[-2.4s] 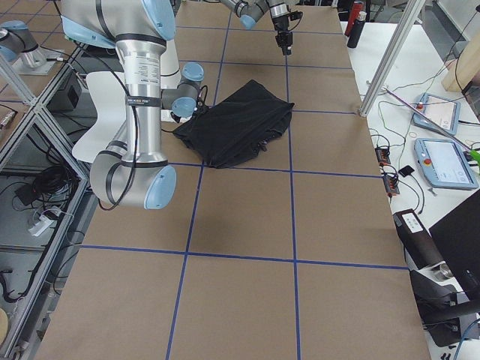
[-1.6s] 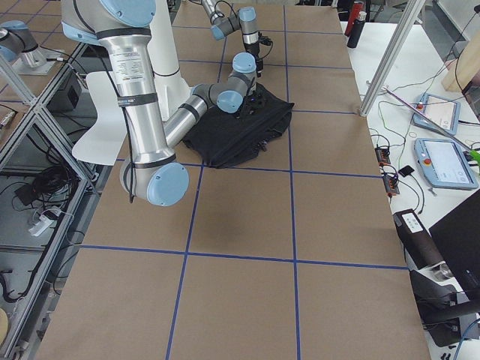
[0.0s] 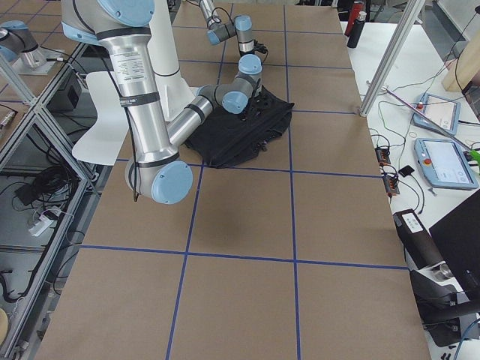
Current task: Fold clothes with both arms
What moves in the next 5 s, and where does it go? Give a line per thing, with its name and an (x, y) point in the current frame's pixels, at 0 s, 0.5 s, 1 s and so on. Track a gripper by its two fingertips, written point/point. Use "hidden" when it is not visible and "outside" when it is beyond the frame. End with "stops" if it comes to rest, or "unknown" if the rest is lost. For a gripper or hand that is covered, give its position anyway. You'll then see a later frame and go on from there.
black T-shirt: (235, 125) (246, 123) (257, 120) (270, 116) (279, 114) stops
robot's left gripper: (249, 81)/(252, 83) (259, 78)/(259, 78) (289, 73)/(289, 73) (317, 77)/(317, 77) (327, 81)/(327, 81) (321, 70)/(321, 74) (303, 56)/(302, 60) (293, 44)/(291, 49) (289, 40)/(288, 46) stops
robot's right gripper: (260, 109)/(246, 121) (260, 109)/(246, 121) (262, 108)/(248, 120) (267, 108)/(252, 120) (270, 106)/(256, 118) (266, 101)/(254, 114) (252, 100)/(245, 114) (236, 109)/(239, 120) (231, 115)/(236, 121) (229, 119)/(234, 123) (230, 120)/(233, 123)

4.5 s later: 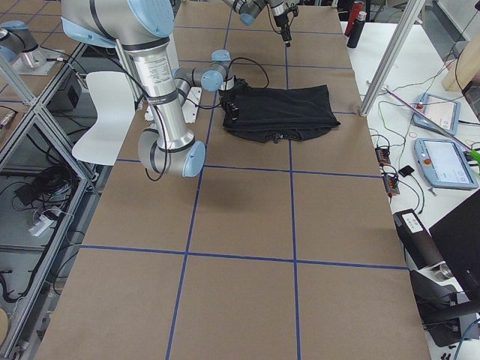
robot's right gripper: (229, 119)/(234, 123) (230, 120)/(233, 123) (231, 121)/(233, 123) (233, 122)/(233, 122) (224, 128)/(224, 128) (224, 129)/(224, 129) (227, 121)/(228, 128) (233, 120)/(226, 129) (235, 126)/(227, 134) (236, 129)/(227, 136) (235, 131)/(230, 136)

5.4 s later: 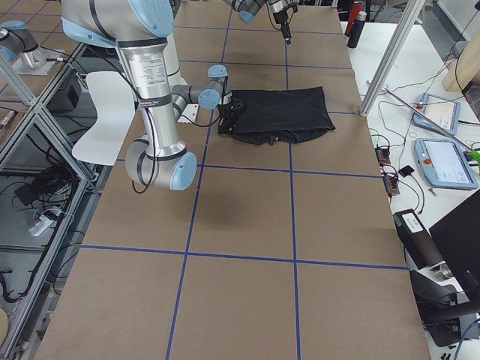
robot's left gripper: (289, 38)/(288, 43) (288, 38)/(289, 43) (275, 48)/(281, 48) (245, 69)/(252, 70) (227, 81)/(233, 82) (217, 86)/(223, 87) (214, 89)/(218, 91) (213, 91)/(218, 92) (214, 91)/(217, 92) (215, 92)/(217, 93) (218, 92)/(218, 92)
robot's right gripper: (232, 132)/(232, 133) (232, 129)/(232, 129) (231, 126)/(231, 127) (230, 126)/(230, 126) (226, 126)/(226, 126) stops

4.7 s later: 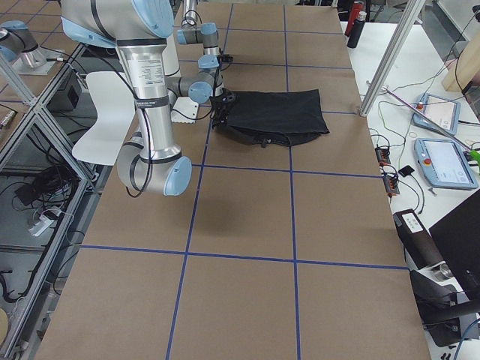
black T-shirt: (270, 117) (268, 116) (265, 115) (267, 115) (274, 116) (281, 117) (285, 117) (287, 116) stops
robot's left gripper: (216, 92)/(217, 93) (218, 90)/(218, 90) (215, 77)/(216, 77) (226, 64)/(226, 64) (258, 63)/(259, 63) (280, 65)/(280, 65) (300, 72)/(300, 72) (321, 68)/(326, 69) (318, 63)/(326, 64) (307, 45)/(308, 50) (296, 18)/(291, 24)
robot's right gripper: (225, 124)/(224, 125) (225, 124)/(224, 125) (222, 122)/(222, 122) (229, 112)/(229, 113) (256, 111)/(256, 111) (277, 115)/(277, 115) (295, 122)/(294, 123) (324, 128)/(319, 136) (327, 126)/(320, 140) (326, 145)/(324, 161) (321, 178)/(323, 199)

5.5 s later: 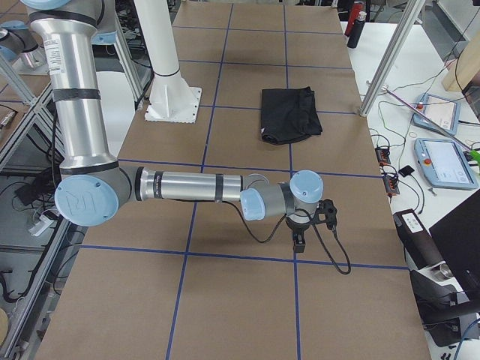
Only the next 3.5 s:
robot's left gripper: outside/(280, 2) outside stops
robot's right gripper: (294, 221)/(297, 246) (289, 224)/(292, 249) (280, 214)/(285, 238) (274, 212)/(280, 236) (274, 213)/(279, 237) (275, 219)/(279, 244) (274, 224)/(277, 249) (272, 226)/(274, 251)

